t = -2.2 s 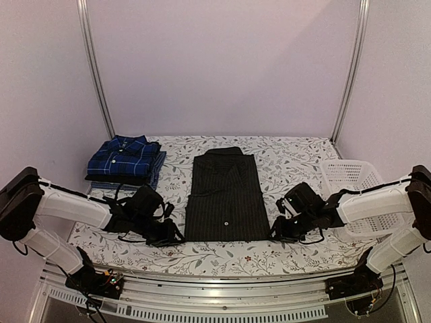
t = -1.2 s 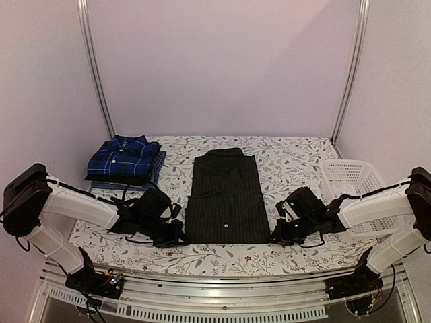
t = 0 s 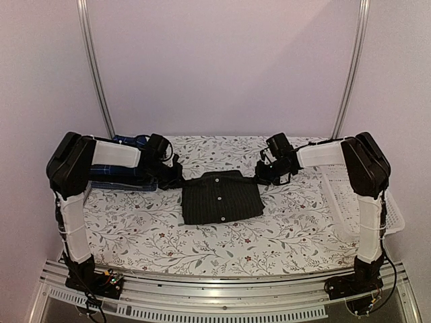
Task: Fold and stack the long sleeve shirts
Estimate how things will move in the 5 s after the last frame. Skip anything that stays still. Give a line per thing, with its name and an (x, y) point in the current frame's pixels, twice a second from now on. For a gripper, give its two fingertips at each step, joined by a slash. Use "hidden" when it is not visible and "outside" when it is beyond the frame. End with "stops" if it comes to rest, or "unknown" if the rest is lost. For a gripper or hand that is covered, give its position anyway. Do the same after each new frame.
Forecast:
robot's left gripper: (187, 185)/(187, 185) (189, 177)/(189, 177) (179, 168)/(186, 165) (198, 183)/(200, 182) (194, 177)/(195, 177) (189, 168)/(192, 167) (223, 191)/(227, 190) (235, 194)/(238, 193) (235, 197)/(238, 196) (235, 200)/(238, 199) (222, 187)/(225, 186)
robot's right gripper: (253, 180)/(253, 180) (255, 176)/(255, 176) (253, 166)/(261, 168) (237, 173)/(241, 174) (240, 170)/(244, 171) (245, 159)/(252, 161) (252, 184)/(265, 188) (249, 194)/(261, 199) (249, 205)/(259, 211) (255, 215)/(266, 221) (238, 186)/(252, 193)

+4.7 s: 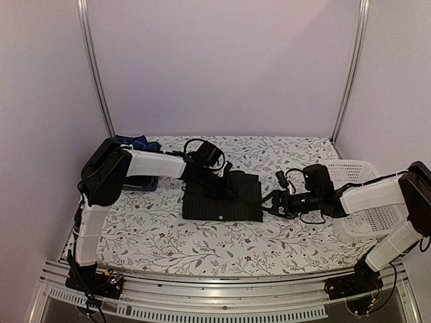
black pinstriped shirt: (222, 196) (222, 196) (222, 197) (222, 197) (223, 197) (234, 197) (258, 193) (261, 192) stops
stack of folded shirts with blue plaid top: (126, 164) (126, 164) (126, 164) (126, 164) (126, 164) (126, 164) (126, 164) (126, 164) (126, 164) (139, 173) (149, 181)
robot's left gripper: (234, 198)/(238, 197) (209, 201)/(212, 200) (199, 215)/(202, 214) (186, 203)/(190, 201) (151, 189)/(155, 187) (144, 191)/(150, 189) (147, 193)/(154, 191) (147, 187)/(155, 185) (152, 188)/(152, 188) (168, 202)/(168, 202) (181, 213)/(181, 213)
robot's right gripper: (256, 206)/(268, 211) (233, 190)/(248, 198) (238, 194)/(252, 205) (219, 175)/(236, 183) (196, 197)/(212, 203) (211, 195)/(225, 202) (238, 189)/(251, 197) (243, 180)/(257, 188) (248, 164)/(262, 171) (249, 167)/(265, 173) (256, 178)/(273, 184)

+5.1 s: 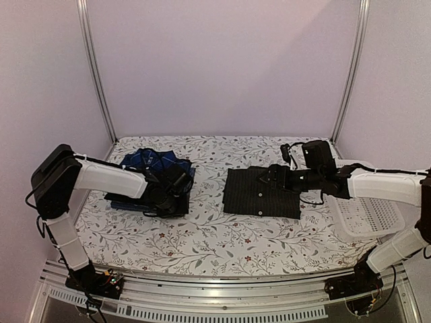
black pinstriped shirt: (261, 192) (261, 192) (261, 192) (261, 192) (261, 192) (252, 199) (237, 205) (230, 205) (223, 204) (213, 204) (208, 196)
robot's left gripper: (182, 213)/(182, 213) (190, 216)/(195, 216) (213, 191)/(224, 190) (220, 195)/(230, 193) (225, 197)/(231, 195) (223, 203)/(224, 203) (204, 201)/(204, 201) (198, 198)/(198, 198) (195, 192)/(195, 192) (195, 179)/(195, 179) (206, 162)/(206, 162)
robot's right gripper: (256, 179)/(274, 185) (259, 183)/(278, 188) (263, 189)/(283, 194) (267, 193)/(287, 198) (267, 193)/(287, 199) (268, 193)/(289, 199) (270, 209)/(284, 211) (270, 211)/(274, 211) (262, 214)/(265, 215) (235, 214)/(237, 214) (214, 214)/(216, 215)

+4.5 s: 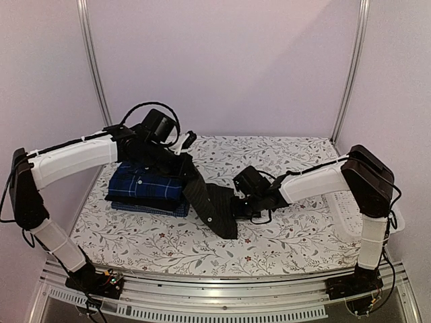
black pinstriped shirt: (212, 204) (207, 195) (202, 186) (204, 186) (210, 189) (211, 190) (211, 192) (211, 193) (221, 198) (240, 207) (242, 207)
robot's left gripper: (196, 177)/(196, 177) (207, 161)/(207, 161) (212, 161)/(212, 161) (211, 164)/(211, 164) (212, 163)/(212, 163) (213, 163)/(213, 163) (227, 163)/(227, 163) (223, 168)/(223, 168) (226, 168)/(226, 168) (273, 198)/(284, 199) (207, 188)/(220, 186)
robot's right gripper: (230, 215)/(233, 215) (213, 214)/(215, 215) (198, 212)/(200, 213) (213, 212)/(216, 213) (230, 186)/(235, 187) (223, 208)/(225, 209) (196, 204)/(198, 205) (205, 201)/(209, 204) (232, 180)/(241, 186) (277, 161)/(292, 167) (274, 197)/(288, 200)

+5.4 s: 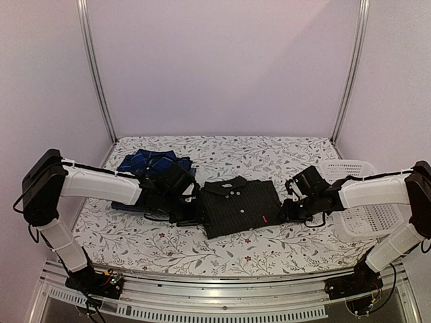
black pinstriped shirt: (242, 207) (244, 218) (245, 221) (245, 221) (245, 221) (245, 221) (245, 220) stops
robot's left gripper: (198, 223)/(210, 222) (214, 244)/(214, 244) (200, 227)/(209, 226) (206, 186)/(217, 185) (212, 192)/(220, 191) (217, 193)/(218, 193) (220, 192)/(220, 192) (215, 188)/(224, 187) (219, 195)/(221, 195) (224, 187)/(225, 187) (229, 184)/(229, 184)
robot's right gripper: (278, 217)/(284, 218) (285, 239)/(285, 239) (280, 216)/(293, 218) (270, 198)/(281, 200) (264, 194)/(274, 196) (263, 196)/(269, 197) (268, 188)/(268, 188) (270, 188)/(270, 188) (270, 189)/(270, 189) (273, 190)/(273, 190) (281, 194)/(281, 194)

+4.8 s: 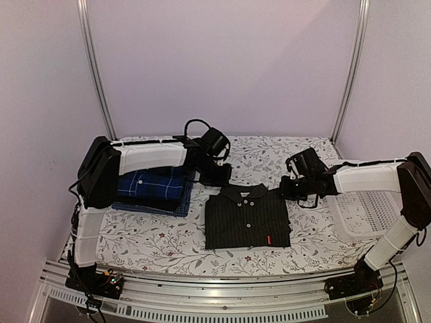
black pinstriped shirt: (248, 219) (249, 218) (250, 217) (250, 217) (252, 217) (253, 218) (253, 218) (253, 218) (255, 218) (257, 214) (258, 203)
robot's left gripper: (227, 185)/(227, 185) (232, 186)/(232, 186) (235, 186)/(235, 186) (237, 184)/(237, 184) (231, 179)/(241, 179) (212, 186)/(224, 186) (212, 204)/(224, 204) (214, 215)/(225, 215) (228, 217)/(228, 217) (232, 210)/(232, 210) (235, 191)/(236, 191)
robot's right gripper: (279, 192)/(279, 192) (283, 197)/(284, 197) (283, 194)/(293, 196) (271, 207)/(280, 208) (272, 212)/(286, 215) (282, 211)/(300, 217) (288, 223)/(304, 228) (284, 222)/(297, 226) (287, 223)/(287, 223) (289, 217)/(289, 217) (287, 197)/(287, 197)

